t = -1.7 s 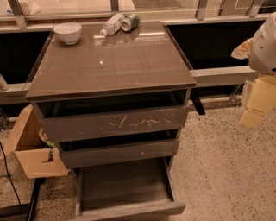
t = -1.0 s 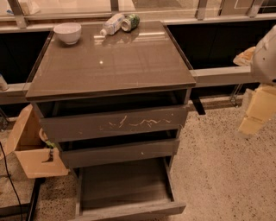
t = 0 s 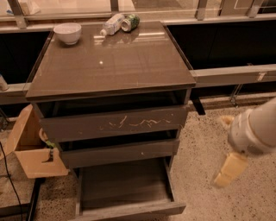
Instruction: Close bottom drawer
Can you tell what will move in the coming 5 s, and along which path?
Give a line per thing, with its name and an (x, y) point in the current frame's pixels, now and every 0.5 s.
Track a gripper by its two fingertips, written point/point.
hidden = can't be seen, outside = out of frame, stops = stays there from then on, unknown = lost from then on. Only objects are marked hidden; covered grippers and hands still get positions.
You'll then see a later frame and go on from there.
robot gripper with yellow fingers: (219, 120)/(217, 185) (216, 133)/(214, 197) (214, 145)/(213, 208) (208, 168)/(205, 218) (202, 185)/(199, 219) (196, 199)/(195, 219) (190, 213)/(191, 218) (189, 213)/(189, 219) (186, 214)/(187, 219) (184, 216)/(184, 219) (181, 218)/(182, 219)

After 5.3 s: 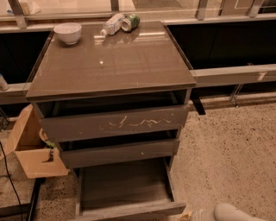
grey wooden drawer: (126, 190) (126, 190) (126, 190) (126, 190) (126, 190) (126, 190) (126, 190) (126, 190) (126, 190) (126, 190) (125, 183)
robot gripper with yellow fingers: (180, 219)/(180, 219) (179, 219)/(179, 219) (178, 219)/(178, 219) (171, 219)/(171, 219) (164, 219)/(164, 219) (161, 219)/(161, 219) (157, 219)/(157, 219) (156, 218)/(156, 219) (154, 217)/(154, 219) (154, 217)/(154, 219) (157, 207)/(158, 219)

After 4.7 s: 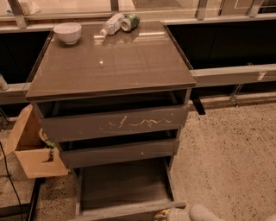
grey wooden drawer: (126, 190) (124, 180) (124, 175) (124, 175) stops
robot gripper with yellow fingers: (154, 217)/(154, 219) (158, 203)/(160, 219) (158, 200)/(161, 219) (156, 203)/(158, 219) (152, 209)/(153, 218) (150, 207)/(150, 209) (147, 203)/(147, 205) (146, 200)/(146, 202) (145, 197)/(145, 200) (144, 196)/(144, 199) (145, 194)/(145, 205)

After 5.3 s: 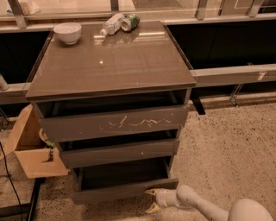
grey wooden drawer: (123, 172) (122, 162) (122, 159) stops
robot gripper with yellow fingers: (145, 192)/(146, 211) (147, 183)/(149, 216) (145, 182)/(145, 208) (143, 185)/(143, 197) (141, 186)/(141, 188) (139, 182)/(139, 185) (135, 177)/(135, 179) (135, 178)/(135, 180) (135, 181)/(135, 183) (136, 186)/(136, 188) (136, 189)/(137, 191)

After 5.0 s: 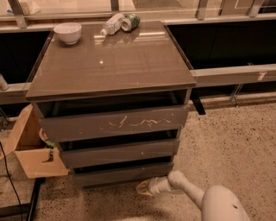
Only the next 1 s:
robot gripper with yellow fingers: (136, 189)/(137, 191) (136, 187)/(137, 193) (136, 183)/(137, 198)

